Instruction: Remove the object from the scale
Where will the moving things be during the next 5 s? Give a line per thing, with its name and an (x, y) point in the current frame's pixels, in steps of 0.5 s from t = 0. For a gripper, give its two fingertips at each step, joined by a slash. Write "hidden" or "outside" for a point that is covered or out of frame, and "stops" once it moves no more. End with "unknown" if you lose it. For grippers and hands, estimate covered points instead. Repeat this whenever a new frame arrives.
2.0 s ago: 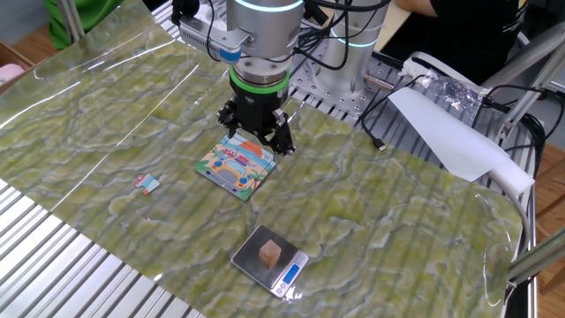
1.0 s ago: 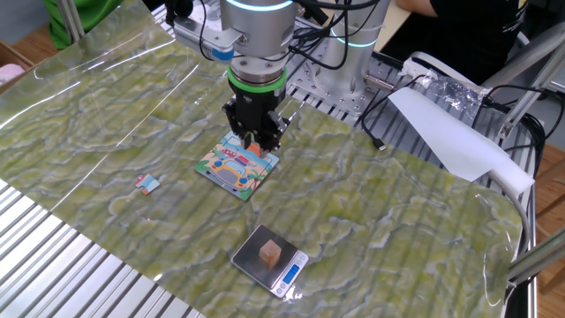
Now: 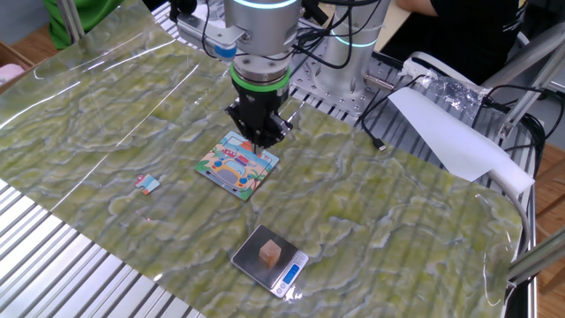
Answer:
gripper: (262, 152)/(262, 152) (259, 159)/(259, 159) (258, 172)/(258, 172) (258, 185)/(258, 185) (262, 194)/(262, 194) (270, 205)/(270, 205) (269, 218)/(269, 218) (268, 223)/(268, 223) stops

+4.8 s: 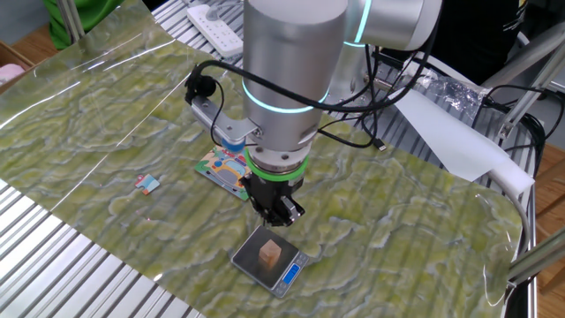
gripper: (268, 225)/(268, 225) (268, 224)/(268, 224) (268, 224)/(268, 224) (268, 225)/(268, 225) (268, 225)/(268, 225) (268, 224)/(268, 224) (268, 224)/(268, 224) (270, 225)/(267, 223) (277, 233)/(260, 222) (279, 240)/(260, 226) (283, 246)/(259, 227)

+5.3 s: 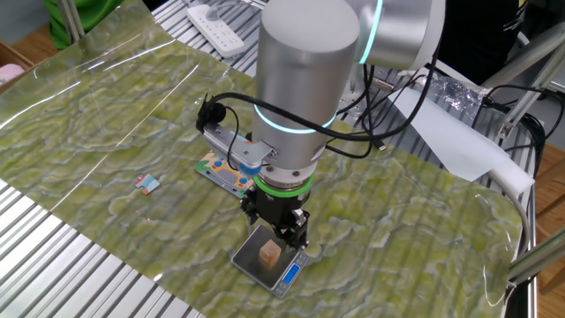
gripper: (288, 249)/(256, 225) (290, 256)/(258, 232) (283, 258)/(254, 233) (279, 261)/(259, 241) (279, 262)/(260, 242) (277, 260)/(263, 246) stops

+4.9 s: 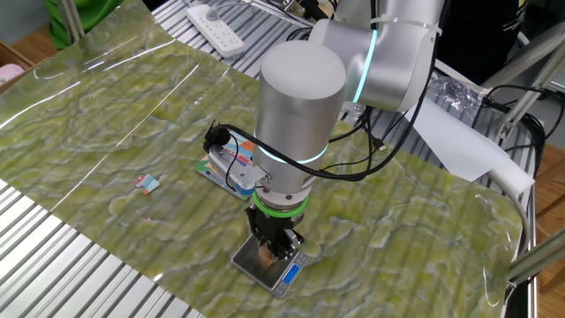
wooden cube: (268, 253) (273, 226) (271, 225) (268, 223) (261, 225) (251, 231) (238, 237) (226, 244) (221, 245) stops
gripper: (276, 259)/(263, 246) (280, 229)/(270, 221) (278, 232)/(268, 224) (275, 233)/(264, 225) (267, 233)/(256, 224) (258, 237)/(247, 229) (240, 246)/(229, 238) (228, 249)/(216, 242) stops

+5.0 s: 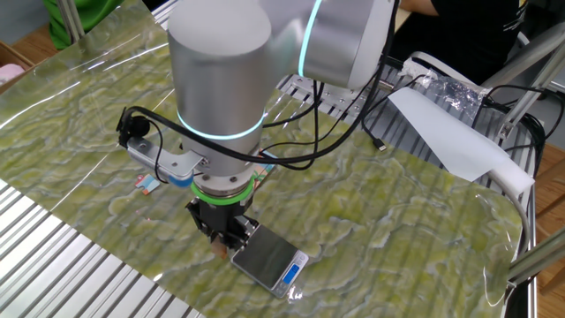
wooden cube: (221, 246) (222, 250) (222, 254) (222, 254) (222, 253) (222, 247) (218, 234) (214, 221) (208, 212) (201, 203) (201, 204)
gripper: (227, 250)/(216, 243) (228, 252)/(216, 245) (229, 258)/(218, 250) (228, 260)/(218, 250) (228, 259)/(218, 249) (229, 251)/(218, 242) (226, 237)/(215, 228) (223, 231)/(213, 222) (209, 220)/(199, 212) (206, 207)/(196, 200) (205, 207)/(195, 200)

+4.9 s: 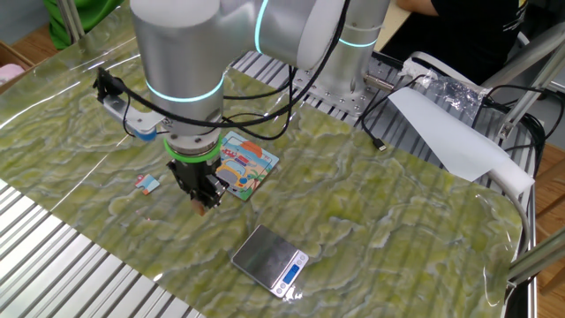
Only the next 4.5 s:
wooden cube: (201, 203) (200, 210) (201, 215) (204, 220) stops
gripper: (205, 207)/(195, 200) (204, 215)/(195, 208) (208, 223)/(197, 214) (213, 224)/(193, 208) (227, 206)/(208, 190) (243, 182)/(229, 172) (242, 162)/(238, 159) (240, 156)/(240, 156) stops

